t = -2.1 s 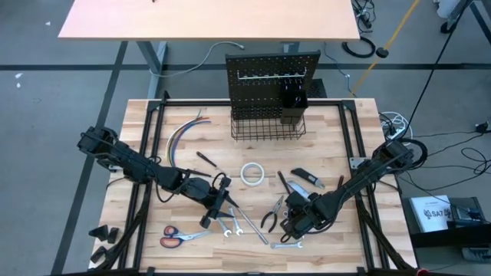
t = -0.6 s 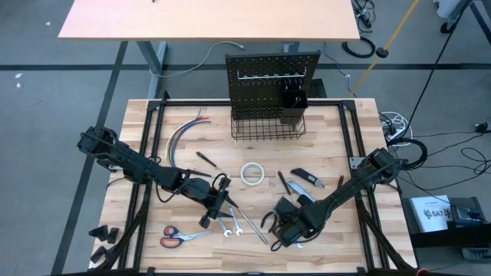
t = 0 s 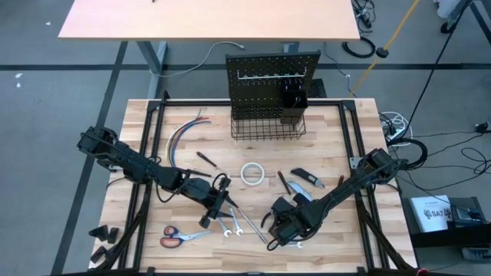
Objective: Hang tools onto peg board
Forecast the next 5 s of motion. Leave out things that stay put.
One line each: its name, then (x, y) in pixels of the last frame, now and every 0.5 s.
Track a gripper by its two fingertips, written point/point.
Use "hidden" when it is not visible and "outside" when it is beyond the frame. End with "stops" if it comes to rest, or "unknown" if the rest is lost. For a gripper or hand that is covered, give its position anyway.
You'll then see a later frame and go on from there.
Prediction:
robot's right gripper: (279, 214)/(279, 214) (276, 212)/(276, 212) (276, 215)/(277, 213) (277, 214)/(278, 212) (277, 214)/(279, 211) (277, 213)/(280, 208) (280, 219)/(283, 214) (281, 218)/(285, 214) (283, 218)/(284, 217) (284, 216)/(285, 214) (279, 165)/(280, 164)

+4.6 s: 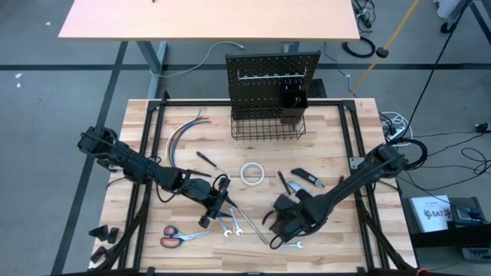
robot's left gripper: (237, 208)/(232, 217) (238, 206)/(233, 215) (226, 156)/(226, 168) (225, 159)/(224, 170) (225, 160)/(224, 171) stops
robot's right gripper: (282, 212)/(283, 210) (283, 151)/(284, 150) (299, 105)/(300, 105) (300, 97)/(301, 96) (298, 96)/(299, 95) (303, 91)/(304, 91) (293, 99)/(294, 98) (291, 98)/(293, 96) (297, 91)/(299, 90) (295, 95)/(299, 92) (293, 99)/(300, 94)

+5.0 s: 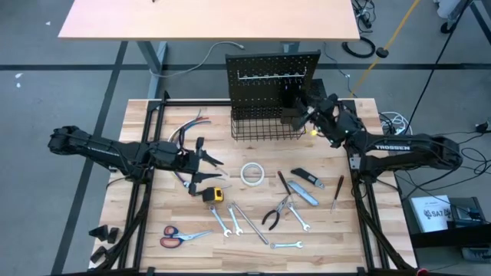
robot's left gripper: (224, 163)/(223, 174) (224, 164)/(223, 174) (230, 196)/(226, 205) (223, 206)/(220, 215) (214, 206)/(214, 207) (214, 206)/(214, 206) (215, 207)/(215, 207) (211, 208)/(211, 208) (209, 207)/(209, 207) (210, 208)/(210, 208) (212, 210)/(212, 210)
robot's right gripper: (293, 99)/(300, 94) (276, 179)/(277, 173) (273, 221)/(273, 215) (257, 232)/(257, 225) (253, 225)/(253, 220) (252, 220)/(253, 216) (241, 224)/(241, 220) (237, 222)/(237, 218) (236, 222)/(236, 218) (230, 215)/(231, 212) (227, 221)/(231, 216)

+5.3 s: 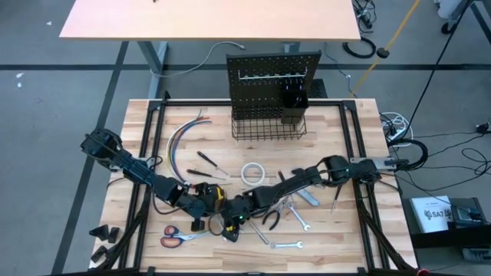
larger silver wrench: (219, 223) (219, 224) hidden hidden (217, 228) (218, 232) stops
robot's left gripper: (214, 210)/(214, 210) (216, 211)/(216, 211) (216, 209)/(216, 209) (215, 210)/(215, 210) (215, 211)/(215, 211) (214, 213)/(214, 213) (217, 216)/(217, 216) (219, 217)/(219, 217) (214, 220)/(214, 220) stops
robot's right gripper: (223, 229)/(226, 223) (221, 223)/(223, 216) (218, 225)/(220, 218) (217, 225)/(220, 218) (224, 232)/(224, 225) (229, 230)/(222, 226) (230, 226)/(223, 223) (238, 224)/(231, 221) (240, 221)/(234, 217) (237, 220)/(230, 216) (235, 221)/(229, 217)

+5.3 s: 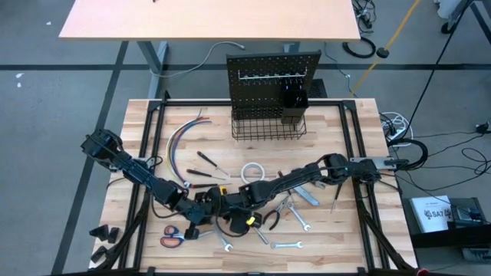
yellow and black tape measure: (219, 192) (219, 192) (220, 191) (222, 188) (223, 186) (224, 184) (224, 184) (224, 187) stops
larger silver wrench: (220, 235) (215, 238) (215, 236) (217, 230) (219, 224) (221, 222) (227, 219) stops
robot's left gripper: (210, 221)/(210, 221) (209, 222)/(209, 222) (213, 219)/(213, 219) (217, 209)/(217, 209) (223, 206)/(223, 206) (222, 205)/(222, 205) stops
robot's right gripper: (233, 228)/(225, 225) (232, 218)/(225, 217) (257, 207)/(254, 203) (287, 199)/(287, 199) (290, 209)/(290, 209) (281, 209)/(283, 205) (249, 226)/(245, 219) (238, 234)/(232, 230) (236, 238)/(230, 234) (234, 239)/(228, 236) (233, 241)/(227, 237)

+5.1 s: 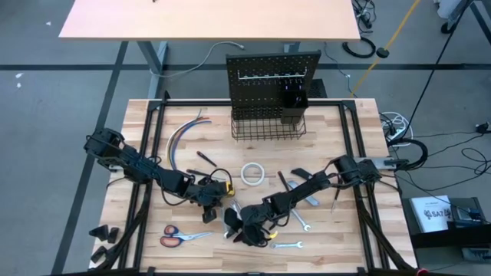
robot's left gripper: (219, 204)/(219, 204) (221, 203)/(221, 204) (225, 205)/(225, 206) (225, 205)/(225, 205) (231, 197)/(231, 197) (228, 201)/(228, 201) (228, 200)/(228, 200) (228, 203)/(228, 203) (228, 203)/(228, 203) (228, 203)/(228, 203) (231, 204)/(231, 205)
robot's right gripper: (232, 241)/(226, 237) (230, 237)/(224, 233) (228, 236)/(224, 233) (233, 223)/(230, 220) (238, 210)/(239, 206) (226, 227)/(227, 226) (236, 223)/(236, 223) (242, 219)/(242, 218) (238, 220)/(243, 211) (243, 222)/(247, 215) (249, 218)/(249, 217)

